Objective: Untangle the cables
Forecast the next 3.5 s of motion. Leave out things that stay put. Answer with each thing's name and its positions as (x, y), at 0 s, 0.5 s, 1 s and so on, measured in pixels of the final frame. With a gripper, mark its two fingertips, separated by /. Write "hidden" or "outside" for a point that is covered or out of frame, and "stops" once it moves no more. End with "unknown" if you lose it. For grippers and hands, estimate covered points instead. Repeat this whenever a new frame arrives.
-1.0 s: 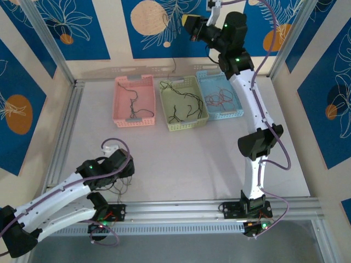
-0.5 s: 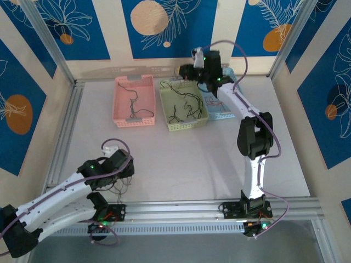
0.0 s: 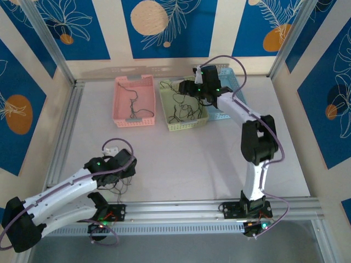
thin black cable: (119, 187) (120, 187) (132, 176) (162, 137) (183, 104) (180, 108) stops
robot's left gripper: (109, 172)/(128, 167) (116, 179)/(131, 175) (132, 176)/(132, 175) (168, 119)/(168, 119) (183, 86)/(185, 86) (166, 100)/(182, 101) (109, 138)/(129, 140) (100, 136)/(120, 137)
robot's right gripper: (180, 87)/(188, 89) (188, 109)/(196, 109) (202, 112)/(211, 113) (210, 133)/(219, 134) (217, 131)/(225, 133) (218, 131)/(226, 133) (231, 132)/(242, 134) (238, 131)/(248, 134)

